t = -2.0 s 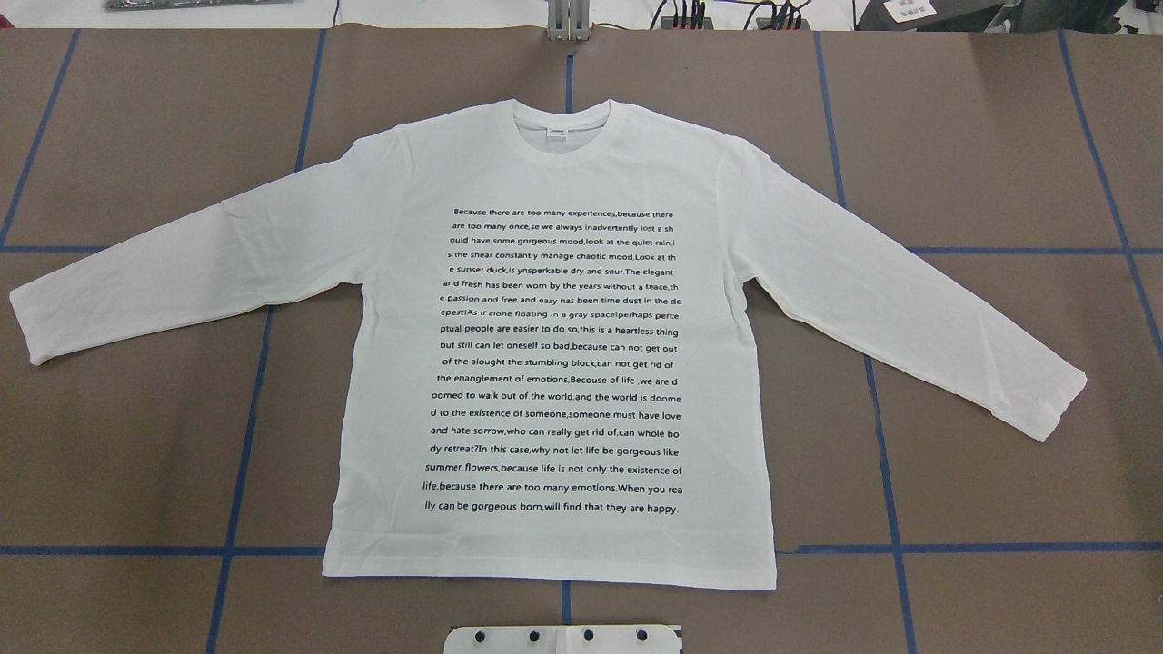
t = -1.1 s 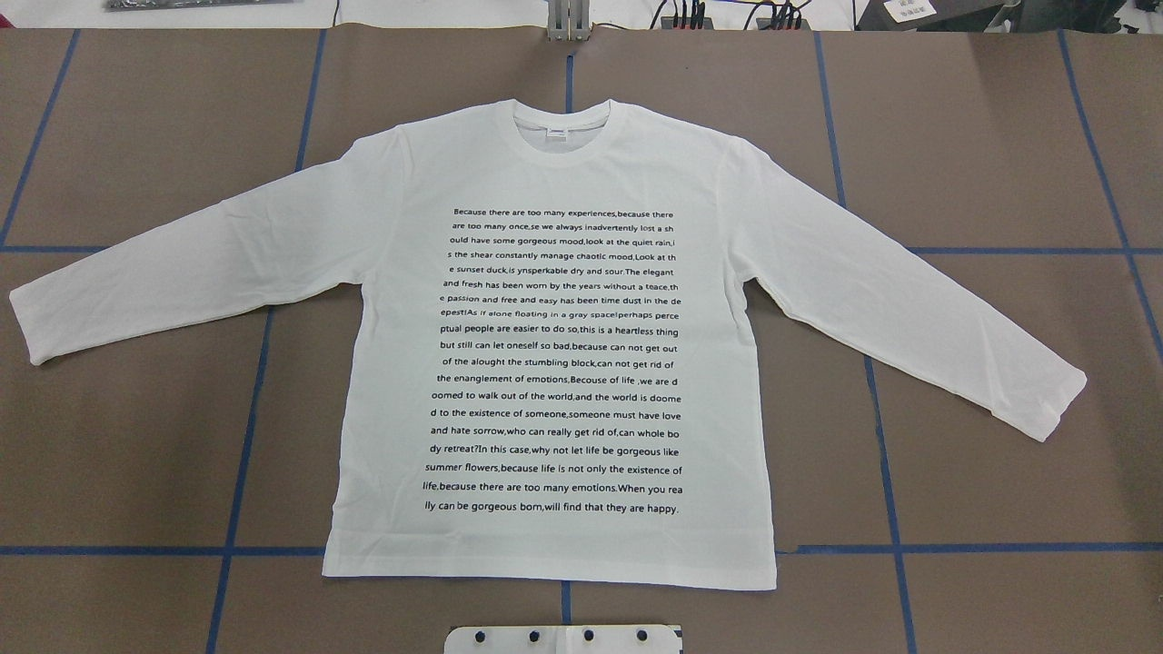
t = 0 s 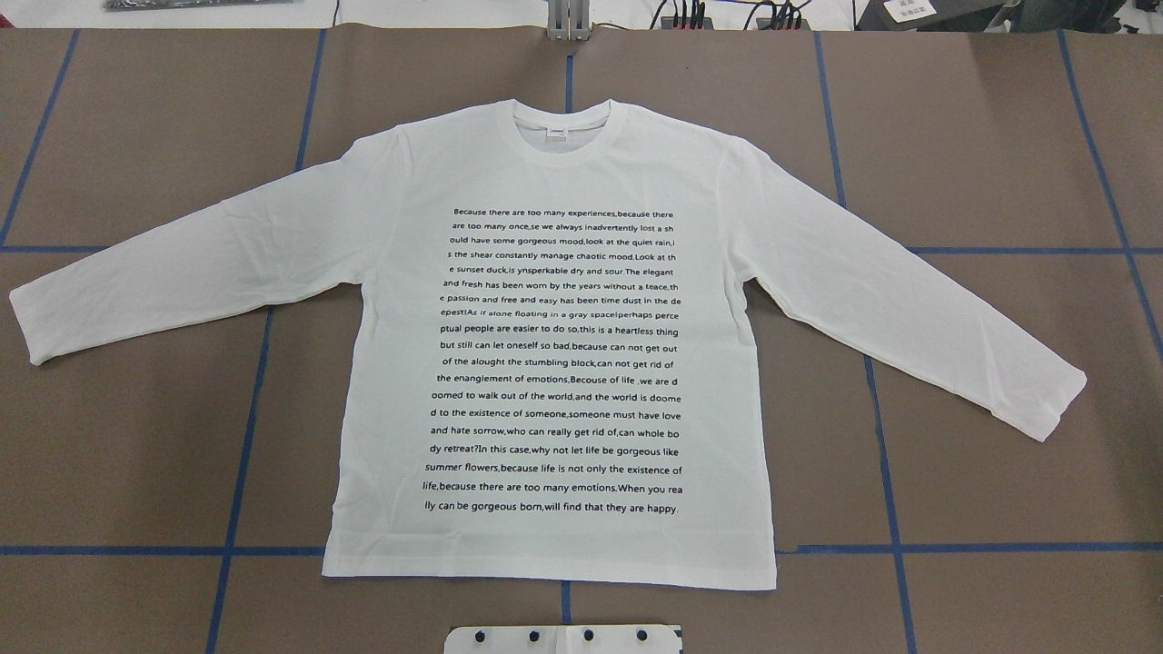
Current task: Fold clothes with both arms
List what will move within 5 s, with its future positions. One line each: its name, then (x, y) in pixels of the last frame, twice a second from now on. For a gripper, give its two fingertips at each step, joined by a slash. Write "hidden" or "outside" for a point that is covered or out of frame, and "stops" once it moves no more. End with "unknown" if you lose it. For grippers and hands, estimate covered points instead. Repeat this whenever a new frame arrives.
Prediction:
robot's right gripper: outside (1145, 307)/outside (1081, 338)/(1141, 333) (1046, 359)/(1110, 355) (1049, 372)/(1112, 368) (1044, 389)/(1102, 384) (1051, 392)/(1088, 389) (1060, 388)/(1067, 388) (1044, 366)/(1047, 365) (963, 293)/(966, 293) (795, 169)/(797, 169)

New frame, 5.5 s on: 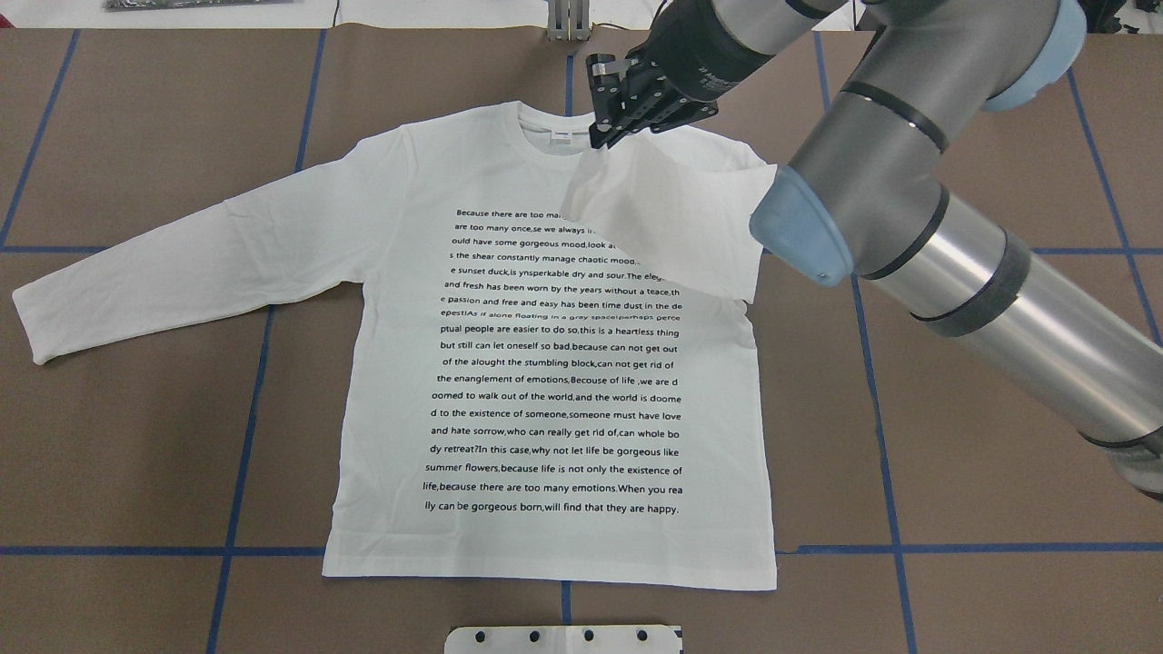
robot's left gripper: outside outside outside outside outside outside outside outside/(17, 269) outside/(53, 301) (6, 321)/(69, 320) (9, 327)/(70, 336)
robot's right gripper: (596, 143)/(599, 143) (498, 200)/(502, 200) (468, 220)/(471, 220) (424, 238)/(430, 237) (372, 249)/(435, 242) (406, 249)/(478, 247) (580, 226)/(651, 226) (760, 214)/(834, 204) (842, 225)/(915, 212) (858, 233)/(931, 220) (857, 233)/(930, 219)

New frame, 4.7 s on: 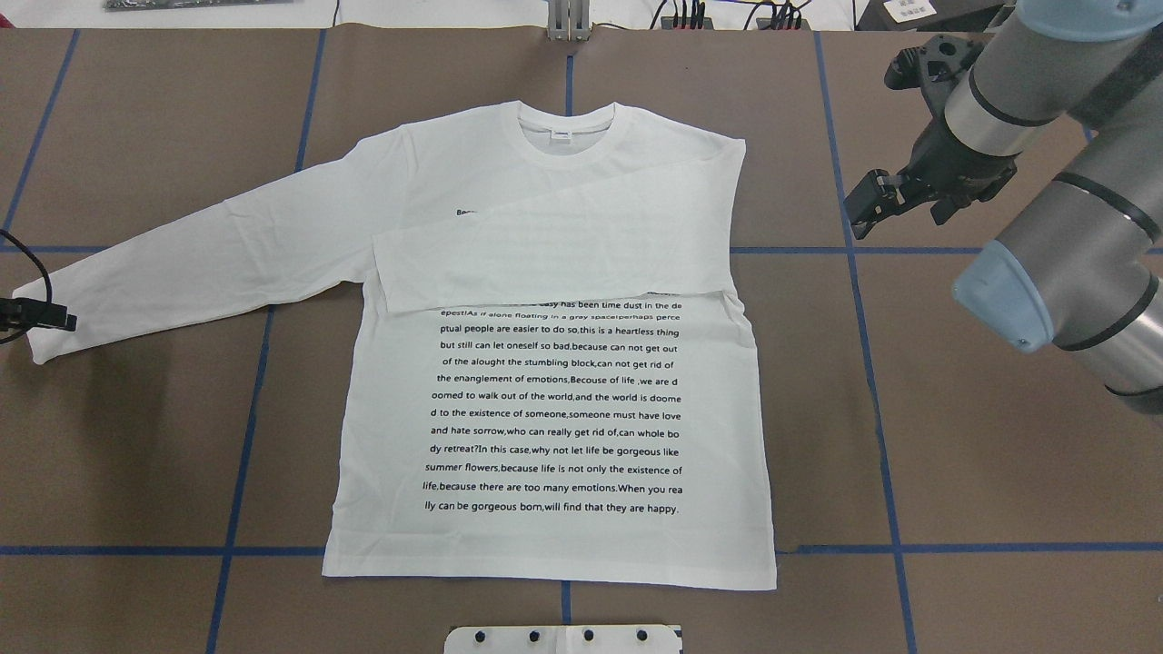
robot's left gripper: (11, 325)/(72, 328) (7, 328)/(67, 338) outside/(54, 323) outside/(51, 316) outside/(44, 308) outside/(44, 309) outside/(45, 312) outside/(47, 316) outside/(53, 322) outside/(56, 327) (9, 322)/(49, 327)

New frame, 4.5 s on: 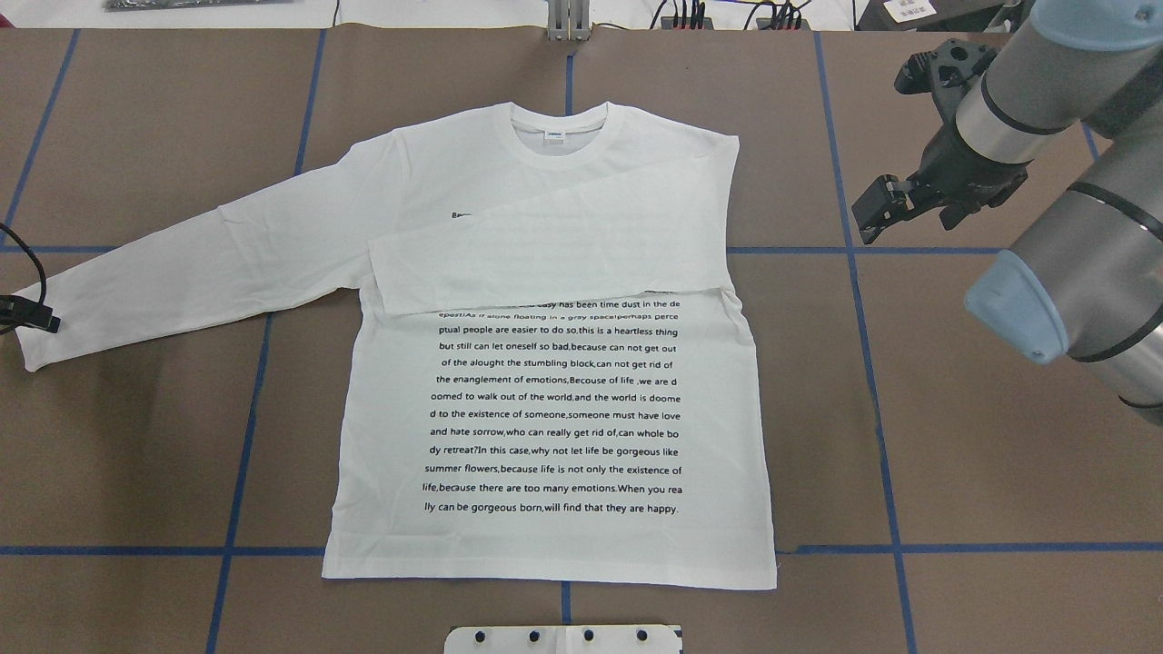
white long-sleeved printed shirt: (507, 345) (507, 345) (509, 345) (512, 345) (515, 345) (530, 347) (545, 349) stops
robot's left gripper: outside/(56, 327) (10, 322)/(49, 327) (28, 322)/(43, 324) (42, 317)/(44, 317) (101, 264)/(103, 264) (284, 211)/(286, 211) (475, 183)/(477, 183) (560, 166)/(562, 165) (591, 210)/(594, 210) (632, 223)/(634, 223) (674, 277)/(676, 277)
robot's right gripper: (866, 237)/(940, 224) (864, 237)/(938, 223) (865, 237)/(939, 223) (866, 238)/(940, 224) (885, 240)/(959, 226) (929, 256)/(1004, 242) (967, 274)/(1040, 261) (977, 277)/(1051, 265) (976, 277)/(1049, 265) (971, 274)/(1044, 264) (956, 262)/(1028, 252)

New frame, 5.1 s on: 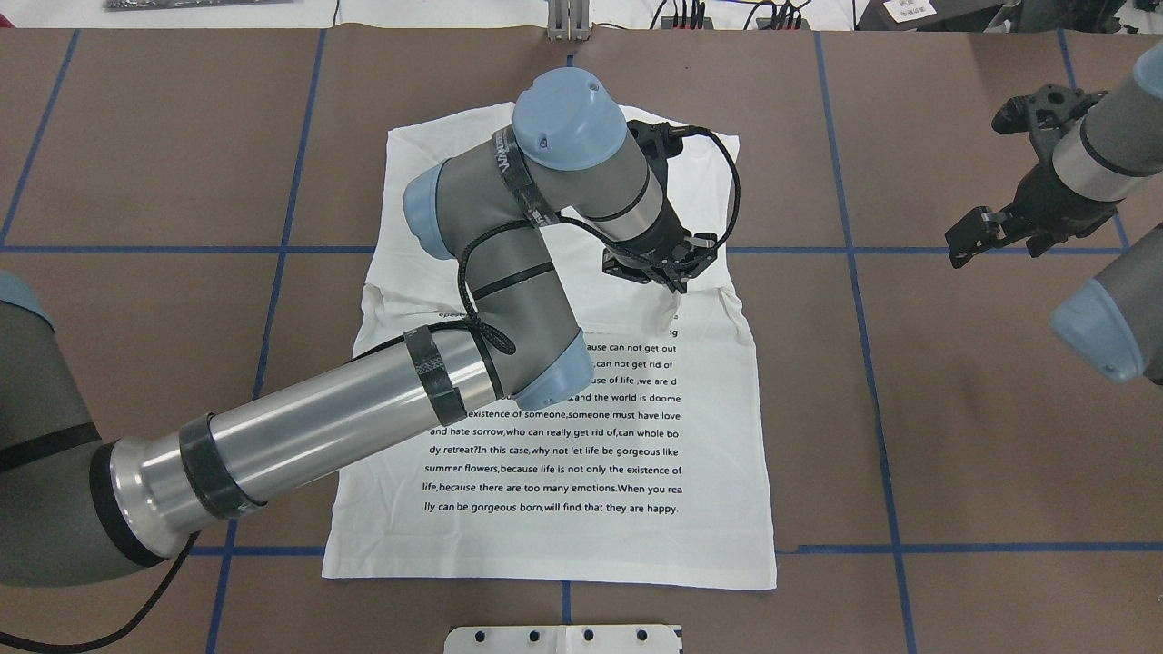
robot's left gripper: (679, 287)/(681, 286) (689, 296)/(691, 296) (682, 284)/(732, 280) (639, 283)/(708, 277) (527, 284)/(592, 278) (403, 319)/(473, 319) (338, 372)/(411, 373) (325, 379)/(398, 382) stops
robot's right gripper: (955, 262)/(1027, 251) (952, 260)/(1024, 249) (944, 256)/(1015, 245) (923, 251)/(993, 245) (875, 283)/(946, 284) (859, 336)/(932, 338) (790, 414)/(864, 420) (739, 506)/(813, 512) (722, 553)/(795, 556) (728, 557)/(792, 561) (732, 559)/(791, 562)

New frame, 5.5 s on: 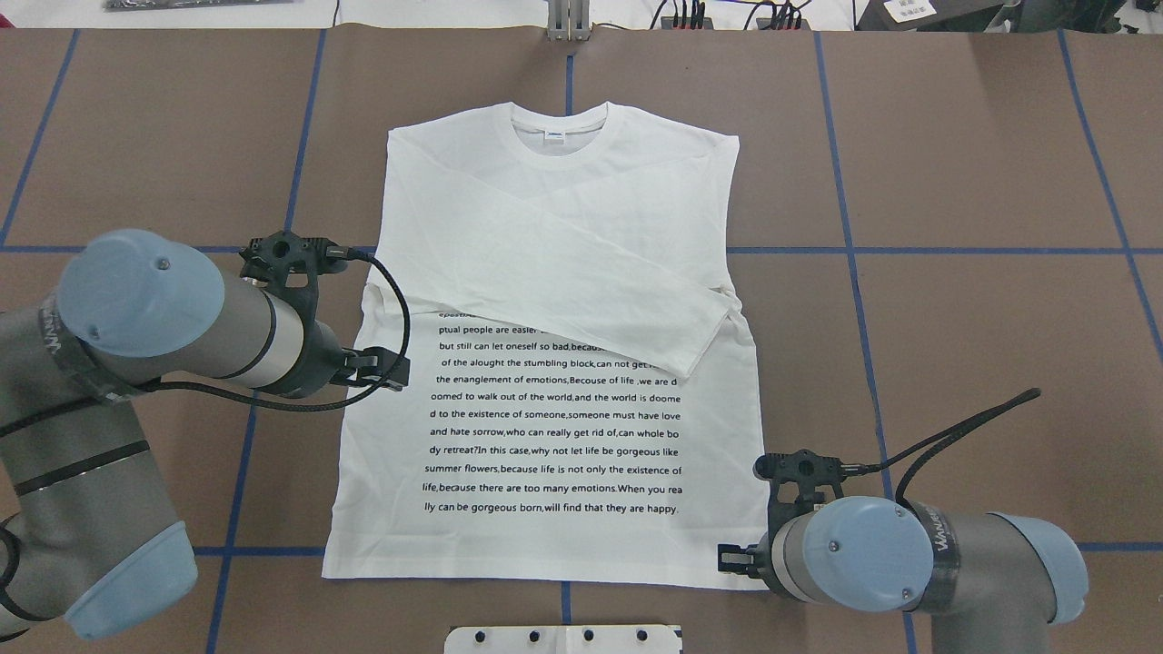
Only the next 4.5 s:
robot's left gripper: (323, 380)/(397, 382) (323, 380)/(398, 382) (324, 380)/(398, 382) (294, 394)/(368, 394) (275, 486)/(349, 480) (293, 541)/(365, 534) (297, 548)/(364, 542) (308, 552)/(365, 548) (318, 553)/(361, 549) (323, 553)/(358, 550)
robot's right gripper: (737, 563)/(787, 566) (739, 568)/(780, 571) (756, 570)/(759, 570) (753, 562)/(756, 563) (751, 559)/(753, 560) (748, 555)/(750, 555) stops

